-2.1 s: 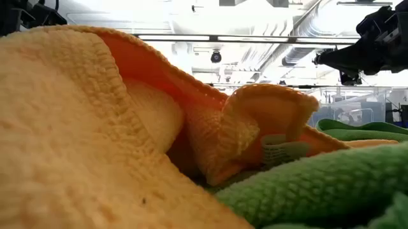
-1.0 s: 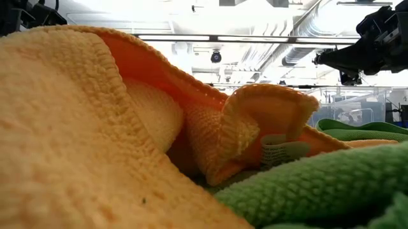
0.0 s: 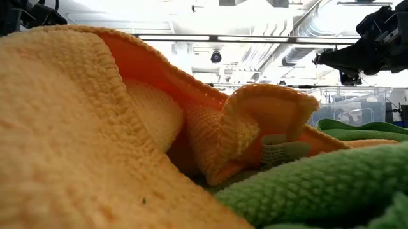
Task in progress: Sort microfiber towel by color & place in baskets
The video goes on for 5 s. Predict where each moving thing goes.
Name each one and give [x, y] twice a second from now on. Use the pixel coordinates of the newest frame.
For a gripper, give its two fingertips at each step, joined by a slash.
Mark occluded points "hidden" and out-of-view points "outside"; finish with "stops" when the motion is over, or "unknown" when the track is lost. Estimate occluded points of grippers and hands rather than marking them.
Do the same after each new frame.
robot's left gripper: [100, 55]/[100, 55] [100, 55]/[100, 55] [100, 54]/[100, 54] [100, 51]/[100, 51] [125, 53]/[125, 53] [160, 34]/[160, 34] [143, 44]/[143, 44] [131, 52]/[131, 52] [128, 60]/[133, 58] [115, 65]/[122, 61] [65, 71]/[78, 70]

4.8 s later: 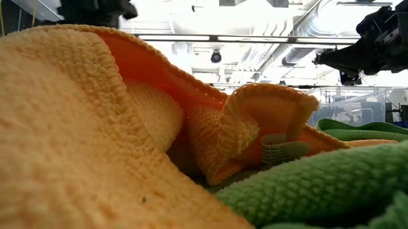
green microfiber towel: hidden hidden hidden hidden hidden hidden hidden [56, 57] [53, 42] [54, 28] [57, 21]
robot's left gripper: [89, 71]/[98, 69] [59, 81]/[71, 82] [49, 109]/[60, 114] [32, 132]/[44, 136] [47, 117]/[48, 117] [69, 72]/[69, 72] [79, 22]/[79, 22] [64, 3]/[64, 3] outside outside outside

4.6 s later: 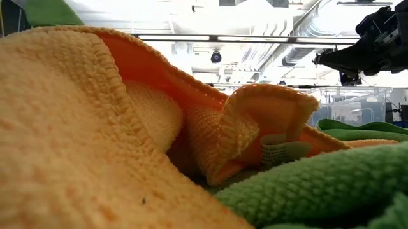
green microfiber towel: [54, 25] [58, 20] [62, 14] [66, 15] [79, 18] [79, 22] [90, 28] [101, 33] [104, 42] [107, 51] hidden
robot's left gripper: outside outside outside outside outside outside outside outside outside outside [103, 30]/[103, 30]

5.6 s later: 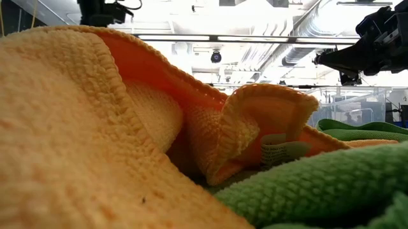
robot's left gripper: [103, 55]/[103, 55] [94, 84]/[94, 84] [93, 102]/[93, 102] [100, 113]/[100, 113] [95, 124]/[95, 124] [96, 126]/[96, 126] [97, 114]/[97, 114] [99, 76]/[102, 75] [109, 54]/[109, 54] [113, 41]/[113, 41] [115, 48]/[115, 48]

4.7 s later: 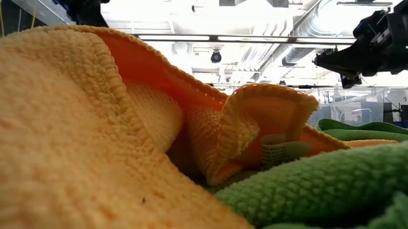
robot's left gripper: [114, 39]/[114, 39] [111, 55]/[111, 55] [103, 42]/[103, 42] [97, 41]/[97, 41] [91, 47]/[91, 46] stops
robot's right gripper: [317, 64]/[317, 64] [321, 37]/[320, 38] [281, 39]/[281, 39] [278, 48]/[278, 48] [403, 16]/[403, 16] outside outside outside outside outside outside

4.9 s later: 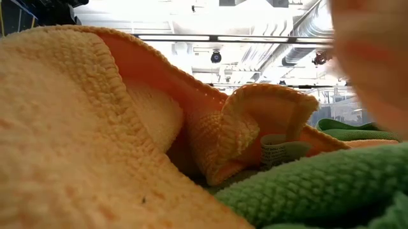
orange microfiber towel: [379, 54] [344, 42] [309, 31] [337, 36] [337, 73] [339, 103] [336, 114] [335, 117] stops
robot's right gripper: outside outside outside outside [339, 26]/[339, 26] [345, 73]/[345, 73] [330, 87]/[330, 87] [330, 103]/[330, 103] [333, 108]/[333, 108] [329, 109]/[329, 109] [331, 101]/[333, 101]

